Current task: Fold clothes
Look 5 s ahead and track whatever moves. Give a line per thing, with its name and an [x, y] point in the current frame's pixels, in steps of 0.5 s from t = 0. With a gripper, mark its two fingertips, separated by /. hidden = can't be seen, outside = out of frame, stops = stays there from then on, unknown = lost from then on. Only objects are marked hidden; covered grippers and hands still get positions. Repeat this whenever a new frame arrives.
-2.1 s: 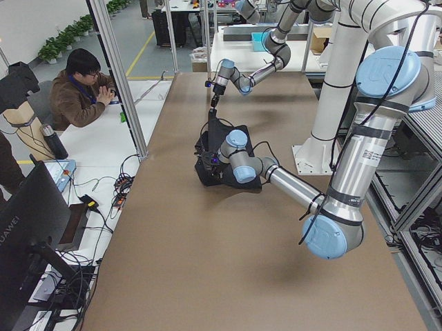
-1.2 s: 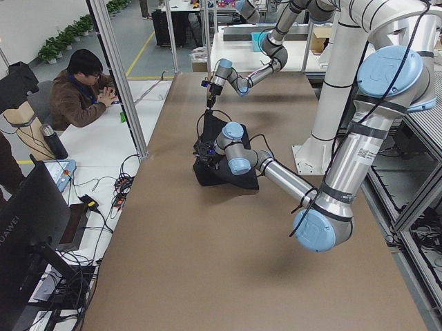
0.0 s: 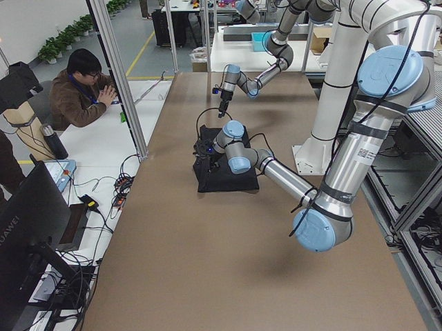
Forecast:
black shirt: [224, 159] [224, 159] [224, 159] [224, 159] [225, 160] [226, 160] [236, 159] [246, 159] stops
left gripper: [207, 172]/[211, 168] [208, 172]/[212, 168] [209, 172]/[212, 168] [209, 172]/[212, 168] [208, 173]/[212, 169] [208, 174]/[211, 170] [207, 176]/[210, 173] [208, 177]/[210, 174] [211, 176]/[214, 173] [225, 180]/[228, 176] [249, 189]/[251, 184]
right gripper: [219, 118]/[222, 117] [229, 123]/[232, 122] [236, 126]/[239, 125] [240, 127]/[243, 126] [244, 127]/[246, 127] [248, 126]/[250, 126] [266, 127]/[268, 127] [279, 127]/[281, 127] [274, 126]/[277, 125] [264, 122]/[268, 121] [251, 116]/[255, 115]

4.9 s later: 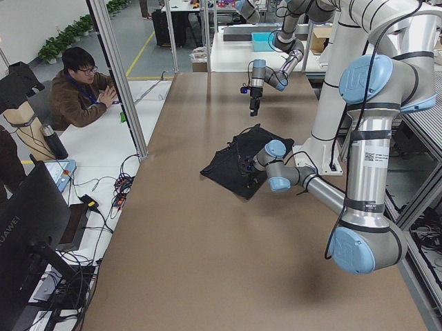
black shirt: [247, 161] [247, 161] [247, 161] [247, 161] [247, 160] [247, 160] [246, 159] [240, 157] [235, 155] [228, 155] [224, 158]
left gripper: [247, 188]/[249, 183] [253, 195]/[255, 190] [251, 199]/[253, 194] [249, 202]/[250, 198] [249, 199]/[250, 196] [249, 196]/[250, 193] [243, 189]/[244, 187] [222, 173]/[223, 172] [202, 160]/[204, 159] [187, 153]/[188, 151] [178, 155]/[177, 148]

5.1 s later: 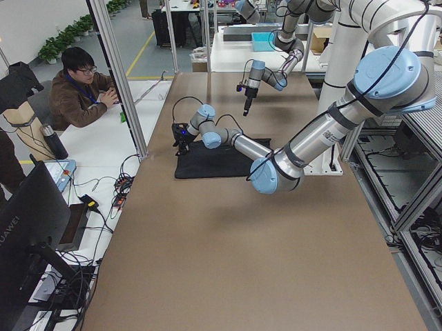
left gripper: [176, 156]/[174, 147] [176, 155]/[177, 147] [177, 154]/[179, 148] [176, 158]/[178, 151] [174, 160]/[177, 154] stops
right gripper: [244, 117]/[247, 114] [238, 121]/[240, 118] [231, 125]/[234, 123] [222, 133]/[225, 131] [221, 139]/[224, 136] [220, 141]/[223, 139] [220, 141]/[223, 140] [220, 140]/[223, 140] [220, 137]/[222, 138] [218, 130]/[220, 131] [217, 126]/[219, 126]

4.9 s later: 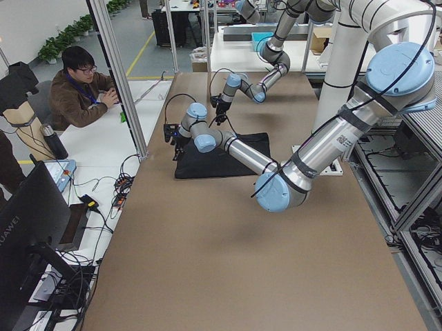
right gripper: [217, 125]/[219, 126] [218, 130]/[221, 129] [221, 132]/[224, 131] [224, 135]/[228, 134] [229, 134]/[232, 132] [233, 134]/[237, 133] [238, 134]/[241, 133] [242, 135]/[245, 133] stops

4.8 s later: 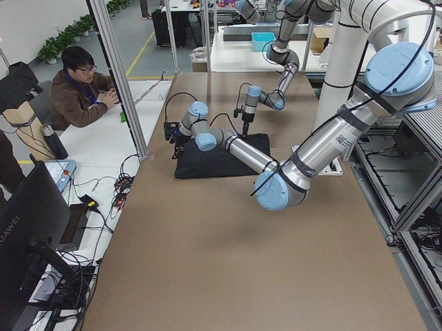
left gripper: [173, 159]/[175, 154] [173, 160]/[175, 155] [173, 160]/[175, 155] [173, 161]/[175, 156] [173, 161]/[176, 156] [173, 161]/[176, 156] [175, 160]/[179, 155] [183, 156]/[186, 151] [199, 156]/[202, 151] [232, 162]/[235, 157] [252, 167]/[255, 163]
right gripper: [243, 137]/[246, 137] [243, 134]/[247, 133] [244, 131]/[248, 129] [250, 134]/[254, 133] [255, 137]/[258, 137] [258, 140]/[261, 140] [261, 142]/[263, 142] [262, 142]/[264, 142] [262, 141]/[264, 140] [262, 138]/[264, 137] [262, 137]/[264, 136]

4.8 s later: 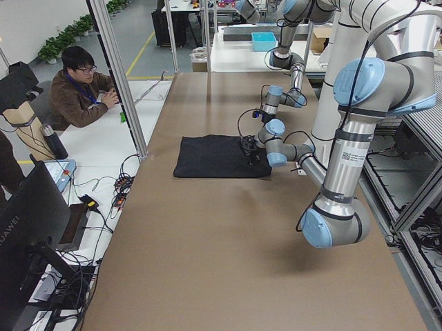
black shirt: [222, 157] [222, 157] [222, 157] [222, 157] [222, 157] [227, 156] [233, 154] [238, 153] [232, 153] [225, 155] [217, 156]
left gripper: [249, 165]/[252, 161] [256, 170]/[258, 166] [263, 175]/[264, 170] [269, 179]/[270, 175] [269, 175]/[271, 174] [272, 168]/[273, 166] [274, 160]/[275, 158] [277, 152]/[278, 150] [258, 152]/[259, 151] [236, 154]/[237, 153] [213, 156]/[215, 154]
right gripper: [262, 137]/[264, 136] [261, 137]/[264, 137] [261, 137]/[263, 137] [260, 138]/[263, 138] [260, 138]/[262, 138] [265, 134]/[267, 134] [269, 129]/[271, 129] [273, 124]/[276, 124] [261, 123]/[263, 123] [244, 123]/[246, 123] [228, 122]/[230, 123]

